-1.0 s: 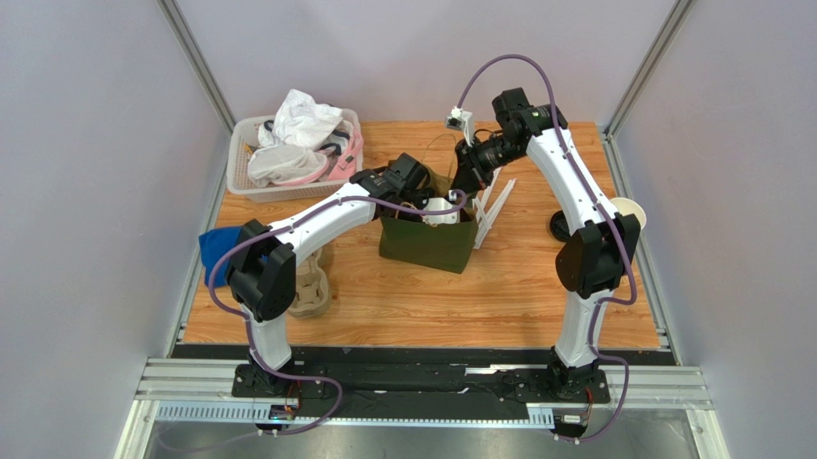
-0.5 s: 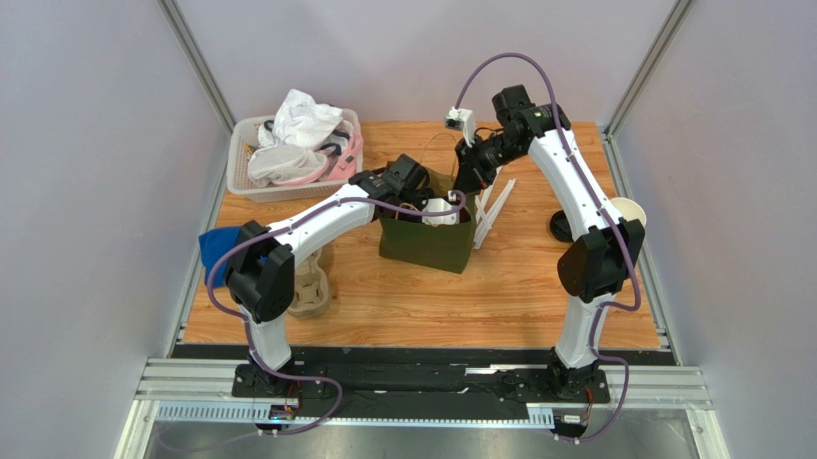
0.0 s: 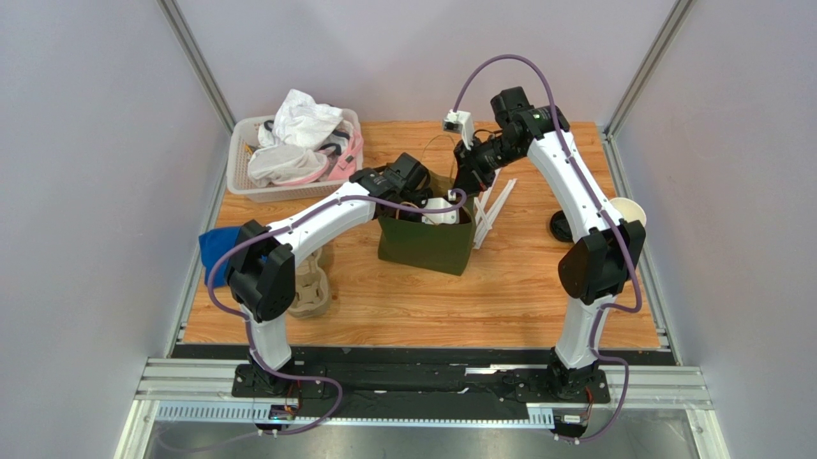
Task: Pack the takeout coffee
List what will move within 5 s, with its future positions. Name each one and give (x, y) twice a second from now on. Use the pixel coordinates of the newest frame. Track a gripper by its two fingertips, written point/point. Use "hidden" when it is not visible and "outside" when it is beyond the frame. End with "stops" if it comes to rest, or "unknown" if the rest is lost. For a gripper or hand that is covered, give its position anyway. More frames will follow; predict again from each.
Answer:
robot's left gripper: (406, 216)/(406, 243) (405, 216)/(406, 243) (405, 215)/(406, 249) (405, 209)/(406, 243) (408, 199)/(411, 235) (402, 181)/(411, 220) (371, 129)/(396, 158) (341, 127)/(375, 149) (324, 126)/(358, 139) (319, 132)/(353, 142) (322, 141)/(354, 151)
robot's right gripper: (453, 196)/(453, 196) (453, 196)/(453, 196) (454, 197)/(454, 197) (454, 197)/(454, 197) (455, 202)/(455, 202) (452, 204)/(452, 204) (441, 209)/(441, 209) (430, 194)/(436, 179) (482, 154)/(494, 146) (479, 190)/(487, 185) (478, 197)/(484, 193)

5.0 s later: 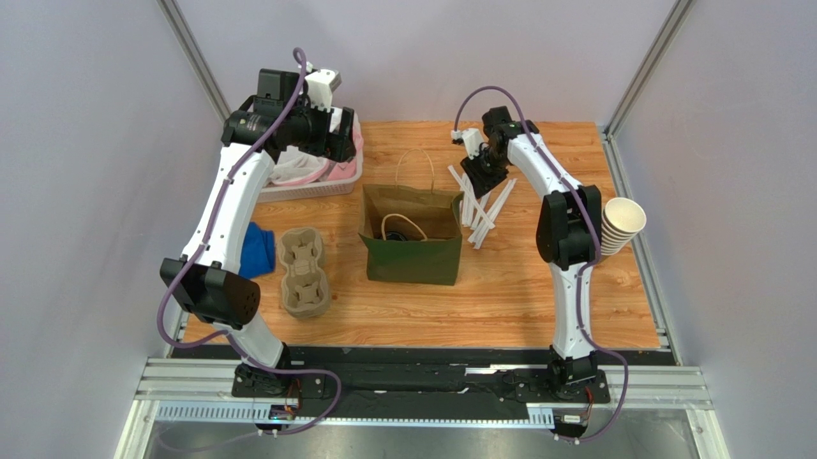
white wrapped straw: (471, 196) (471, 196) (469, 198) (475, 158) (460, 96) (408, 157) (405, 185) (406, 222) (406, 235) stops
robot's left gripper: (322, 141)/(354, 151) (323, 145)/(355, 155) (323, 146)/(355, 156) (322, 144)/(354, 153) (311, 129)/(344, 137) (311, 136)/(343, 144) (310, 139)/(343, 147) (311, 143)/(343, 152) (309, 135)/(341, 144) (303, 143)/(333, 149) (283, 198)/(316, 207)
robot's right gripper: (478, 197)/(484, 193) (473, 205)/(479, 201) (477, 205)/(477, 204) (484, 173)/(484, 173) (472, 112)/(472, 112) (414, 178)/(414, 178) (416, 195)/(417, 194) (419, 203)/(424, 188) (430, 157)/(445, 136) (481, 146)/(514, 133) (511, 215)/(548, 201)

